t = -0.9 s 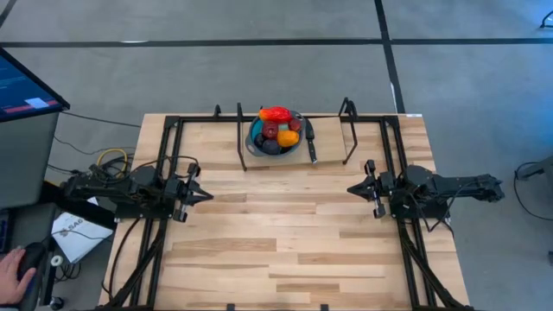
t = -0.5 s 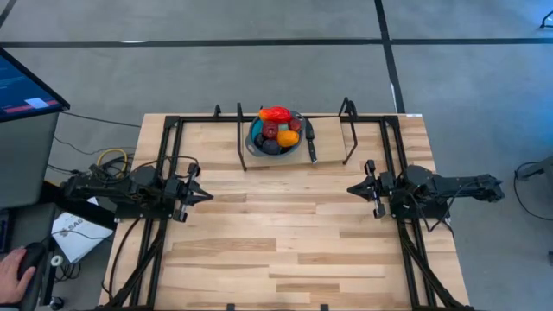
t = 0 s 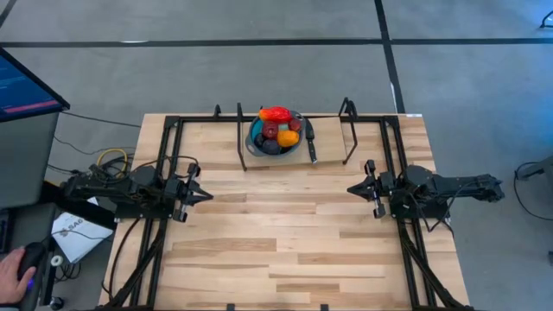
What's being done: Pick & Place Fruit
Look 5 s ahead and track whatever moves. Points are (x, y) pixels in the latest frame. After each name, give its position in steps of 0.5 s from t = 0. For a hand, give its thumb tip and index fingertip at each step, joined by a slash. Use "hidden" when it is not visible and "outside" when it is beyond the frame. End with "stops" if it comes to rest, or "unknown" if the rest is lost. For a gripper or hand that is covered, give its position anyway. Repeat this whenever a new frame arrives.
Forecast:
human hand: (34, 269)/(23, 251) (34, 269)/(28, 251) (35, 269)/(31, 251) (35, 269)/(30, 251) (33, 269)/(30, 251) (33, 269)/(30, 251) (34, 269)/(24, 250) (36, 269)/(28, 250) (36, 268)/(34, 250) stops

